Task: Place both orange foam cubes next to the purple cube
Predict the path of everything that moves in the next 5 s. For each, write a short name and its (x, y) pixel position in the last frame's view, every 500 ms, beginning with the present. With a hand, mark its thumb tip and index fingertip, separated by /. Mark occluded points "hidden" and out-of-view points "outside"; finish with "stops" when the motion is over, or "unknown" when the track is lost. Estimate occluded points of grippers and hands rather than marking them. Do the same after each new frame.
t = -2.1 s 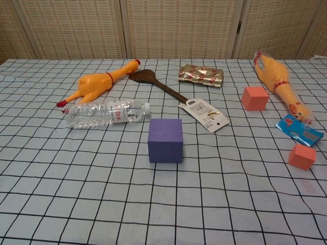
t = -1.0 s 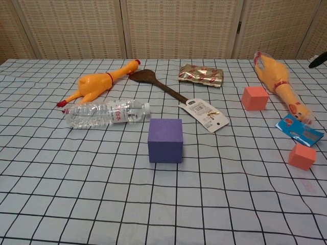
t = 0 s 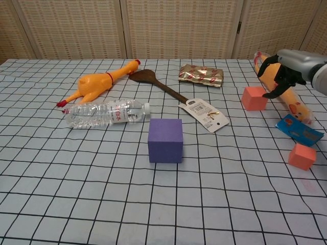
larger orange foam cube: (255, 99) (255, 99) (255, 99) (255, 99) (252, 99) (245, 106) (235, 119) (217, 140) (205, 142) (196, 140) (194, 143)
robot hand: (263, 96)/(258, 76) (259, 99)/(256, 80) (266, 101)/(264, 82) (259, 105)/(257, 86) (253, 106)/(253, 87) (246, 115)/(245, 93) (239, 129)/(233, 104) (222, 149)/(215, 124) (208, 152)/(203, 127) (198, 150)/(194, 125) (198, 152)/(193, 125)

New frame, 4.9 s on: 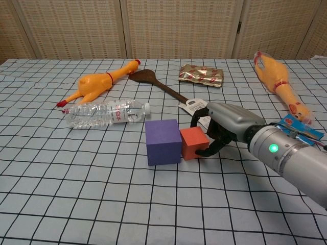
robot hand: (196, 153)/(193, 128) (206, 151)/(193, 110) (229, 133)/(220, 130) (228, 135)/(218, 142) (223, 139)/(210, 145) (219, 141)/(206, 148) (217, 141)/(204, 148) (217, 139)/(204, 145) (214, 137)/(201, 142) (228, 134)/(217, 130) (290, 157)/(272, 134)

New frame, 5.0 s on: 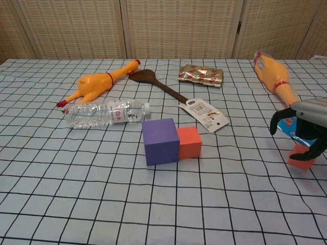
smaller orange foam cube: (302, 157) (302, 157) (303, 157) (303, 157) (304, 157) (305, 158) (306, 158) (306, 159) (273, 146) (241, 143) (226, 141)
robot hand: (290, 157)/(272, 134) (300, 164)/(281, 140) (308, 166)/(287, 140) (309, 167)/(292, 145) (307, 163)/(295, 144) (315, 161)/(298, 138) (317, 166)/(301, 145) (315, 166)/(303, 147) (281, 153)/(272, 134) (248, 149)/(242, 131) (232, 148)/(227, 130)

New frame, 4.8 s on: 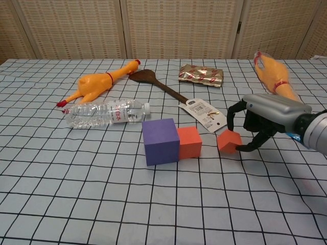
smaller orange foam cube: (229, 141) (221, 141) (217, 143) (216, 142) (212, 142) (211, 142) (211, 142) (211, 142) (209, 142) (207, 143) (205, 144)
robot hand: (236, 148)/(230, 130) (227, 148)/(222, 130) (223, 149)/(219, 131) (222, 148)/(218, 131) (222, 149)/(215, 129) (226, 148)/(219, 130) (232, 137)/(225, 134) (229, 135)/(222, 138) (225, 137)/(218, 140) (222, 139)/(216, 141) (220, 139)/(214, 141)

